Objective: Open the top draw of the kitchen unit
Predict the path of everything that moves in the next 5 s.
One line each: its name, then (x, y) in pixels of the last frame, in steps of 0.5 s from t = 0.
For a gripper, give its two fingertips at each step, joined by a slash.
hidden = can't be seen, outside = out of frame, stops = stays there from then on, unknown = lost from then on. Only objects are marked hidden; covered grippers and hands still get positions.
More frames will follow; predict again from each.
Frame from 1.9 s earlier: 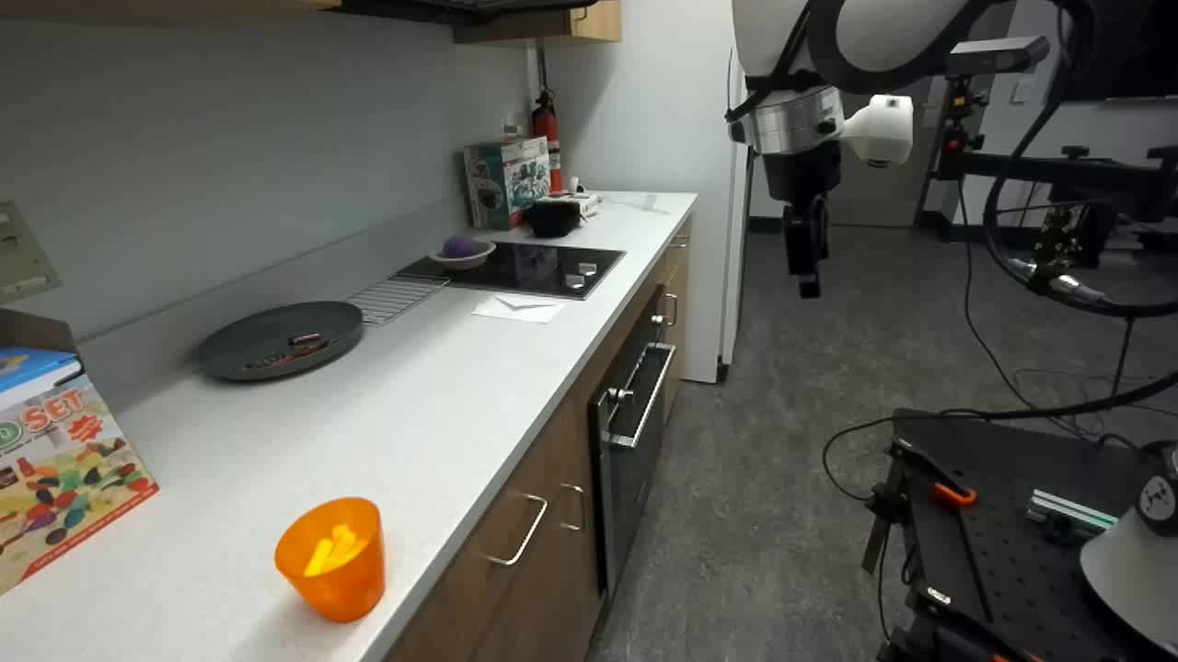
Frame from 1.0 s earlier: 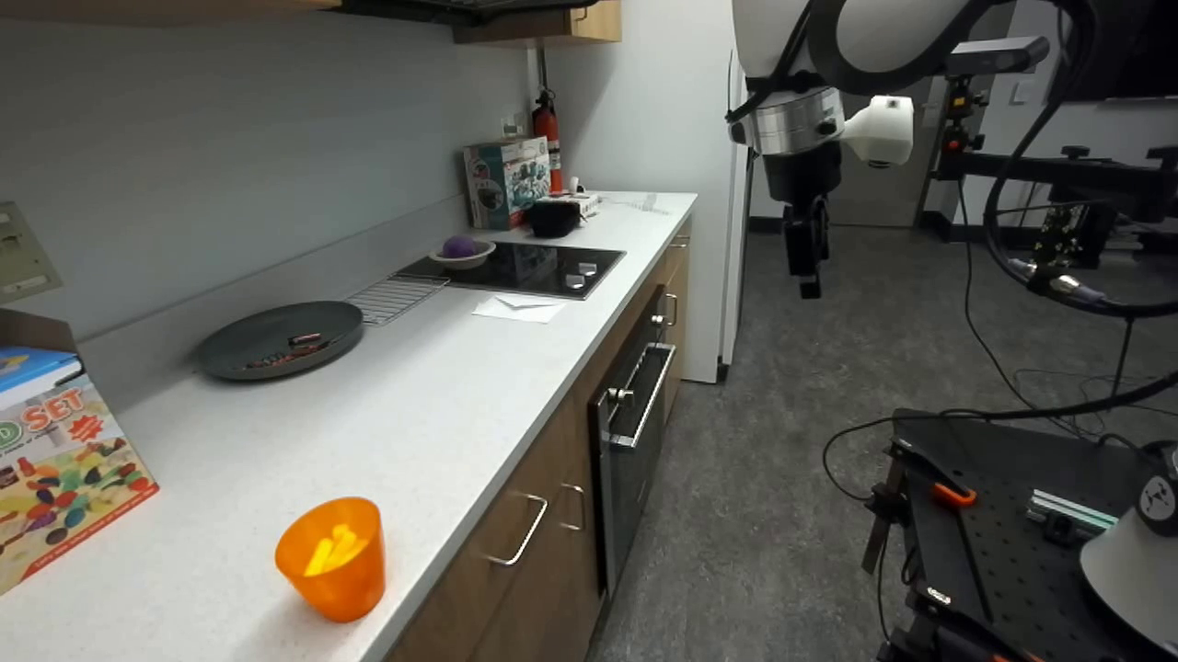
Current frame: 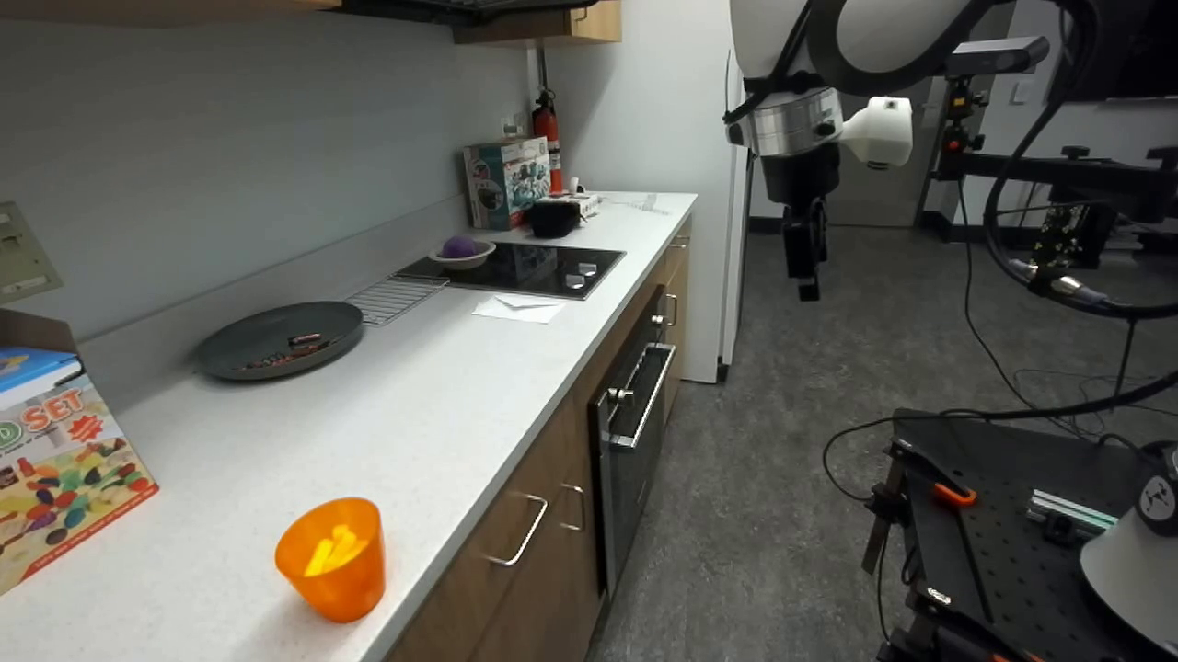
gripper: (816, 259)/(809, 295) (767, 290)/(756, 329) (692, 335)/(666, 366) (666, 381)/(638, 416) (668, 385)/(640, 420) (663, 443)/(628, 481) (628, 473)/(581, 502) (613, 477)/(561, 502) (619, 492)/(563, 514) (614, 518)/(552, 528) (606, 528)/(544, 528)

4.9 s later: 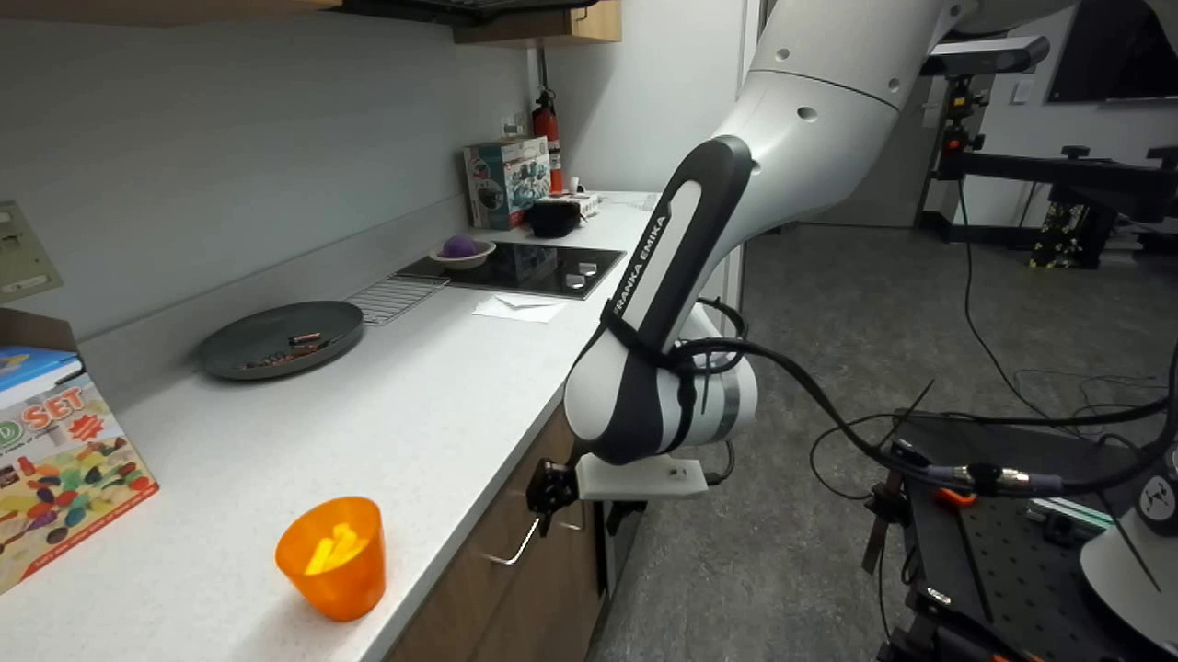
wooden drawer with metal handle: (493, 555) (493, 555) (493, 555) (494, 555) (498, 554) (509, 551) stops
gripper: (607, 528)/(544, 529) (599, 516)/(538, 509) (598, 519)/(539, 509) (596, 524)/(537, 513) (605, 531)/(546, 519) (625, 583)/(559, 566) outside/(629, 660) outside outside (726, 611)/(657, 603) (703, 558)/(634, 551)

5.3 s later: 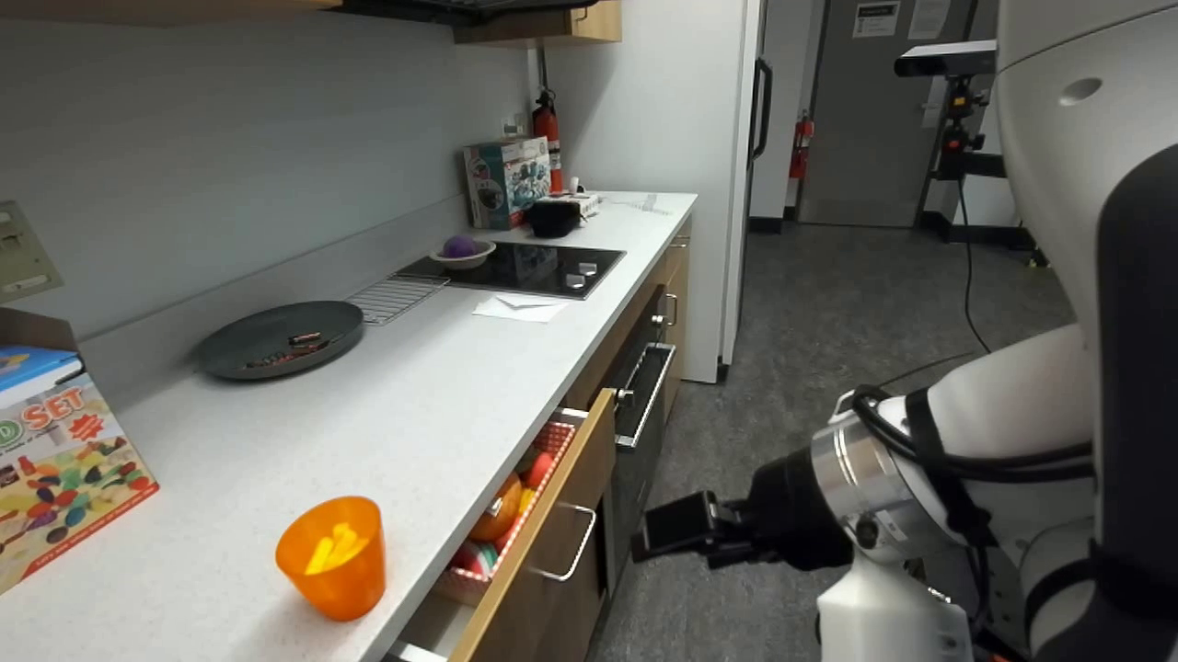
gripper: (704, 558)/(634, 551) (690, 508)/(621, 504) (653, 420)/(588, 415) (636, 410)/(569, 403) (640, 407)/(583, 417) (625, 399)/(580, 423) (630, 404)/(590, 433) (614, 388)/(582, 423) (577, 387)/(546, 426) (570, 411)/(542, 454) (563, 424)/(535, 467)

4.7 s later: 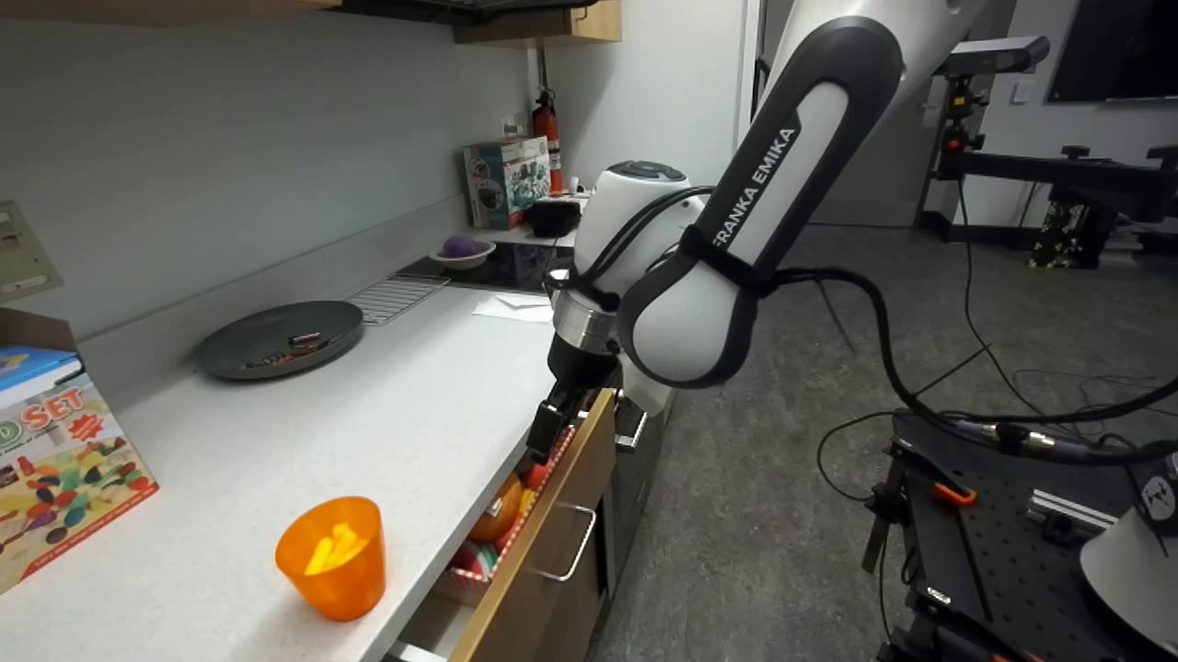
wooden drawer with metal handle: (517, 550) (517, 550) (519, 550) (526, 551) (533, 552) (550, 554) (579, 556) (613, 559) (630, 561) stops
gripper: (567, 415)/(539, 458) (560, 433)/(532, 477) (562, 444)/(534, 488) (569, 445)/(541, 487) (593, 454)/(567, 497) (634, 463)/(611, 508) (693, 476)/(676, 524) (759, 491)/(749, 544) (787, 516)/(774, 570) (786, 514)/(771, 572) (768, 478)/(752, 542)

